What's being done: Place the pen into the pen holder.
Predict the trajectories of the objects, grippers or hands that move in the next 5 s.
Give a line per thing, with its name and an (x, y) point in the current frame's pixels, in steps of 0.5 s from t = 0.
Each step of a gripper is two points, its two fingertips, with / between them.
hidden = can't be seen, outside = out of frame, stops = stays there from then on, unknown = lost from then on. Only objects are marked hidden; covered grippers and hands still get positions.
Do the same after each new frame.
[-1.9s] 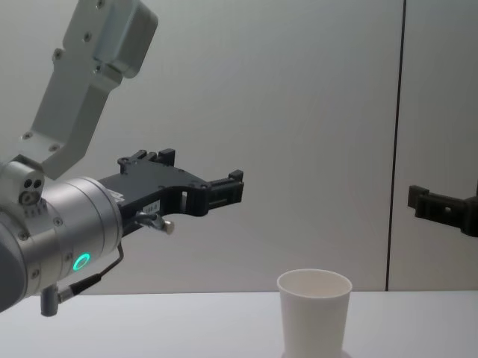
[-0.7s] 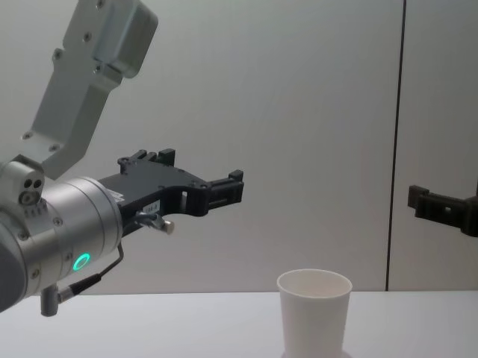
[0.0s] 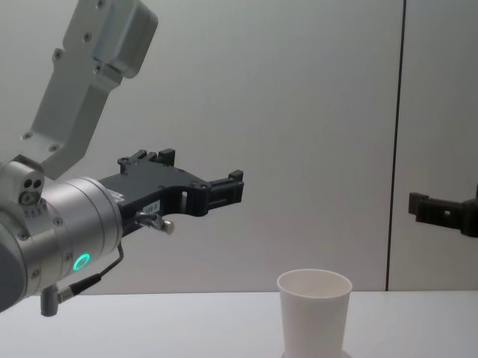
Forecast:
right gripper: (414, 204)/(477, 191) (410, 224)/(476, 211) (408, 248)/(472, 231) (409, 270)/(474, 250) (416, 289)/(475, 268) (423, 308)/(477, 286) (431, 327)/(477, 304) (441, 336)/(477, 312) (446, 342)/(477, 318) (445, 349)/(477, 325) (446, 356)/(477, 332)

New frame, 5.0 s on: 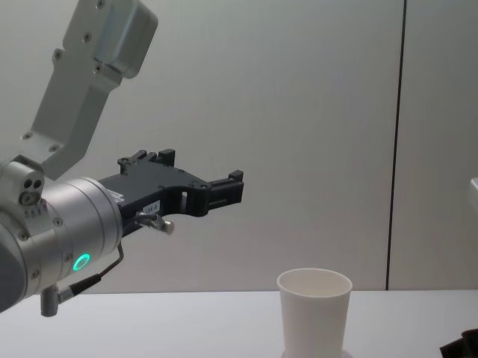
black marker with red ends: hidden hidden hidden hidden hidden hidden (470, 329) (456, 296) (425, 241) (385, 198) (359, 188)
right gripper: (446, 356)/(477, 332) (449, 357)/(477, 342) (452, 357)/(477, 351) outside outside (462, 341)/(472, 337) (452, 312)/(462, 308) (430, 260)/(441, 257) (403, 207)/(417, 203) (367, 163)/(383, 158) (343, 154)/(359, 149)

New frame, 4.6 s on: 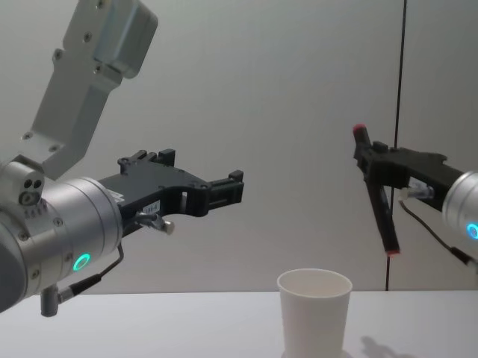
black marker with red ends: (376, 190) (355, 188) (333, 186) (328, 199) (324, 212) (319, 225) (307, 275) (304, 301) stops
right gripper: (360, 155)/(376, 150) (339, 154)/(355, 149) (317, 153)/(334, 148) (313, 166)/(329, 161) (308, 179)/(324, 174) (303, 192)/(319, 186) (296, 198)/(323, 192) (292, 200)/(332, 194) (296, 199)/(347, 191) (316, 199)/(371, 189) (350, 198)/(405, 187)

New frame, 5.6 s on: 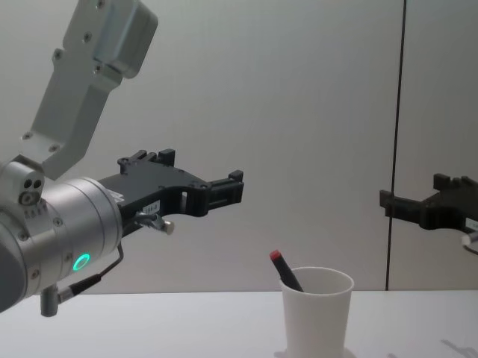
left gripper: (169, 156)/(238, 182) (169, 156)/(238, 182) (169, 156)/(238, 182) (169, 156)/(238, 182) (169, 156)/(238, 182) (168, 157)/(237, 183) (165, 164)/(233, 190) (160, 192)/(228, 213) (155, 241)/(222, 253) (151, 289)/(216, 292) outside
right gripper: (385, 199)/(440, 183) (399, 211)/(452, 191) (413, 222)/(465, 199) (425, 233)/(472, 208) (436, 243)/(477, 216) stops

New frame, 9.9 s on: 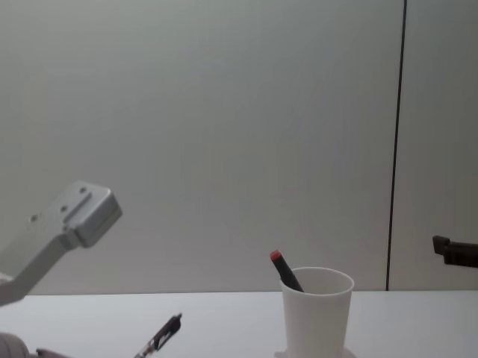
black and clear click pen: (144, 353) (169, 304) (194, 255) (226, 223) (259, 214) (285, 204) (311, 193) (336, 183) (360, 183) (377, 183) (384, 183)
left gripper: outside outside (164, 269)/(173, 279) (187, 248)/(197, 259) (217, 238)/(226, 250) (244, 229)/(252, 241) (269, 219)/(277, 230) (294, 209)/(302, 219) (317, 210)/(326, 220) (334, 210)/(342, 221) (340, 211)/(348, 222)

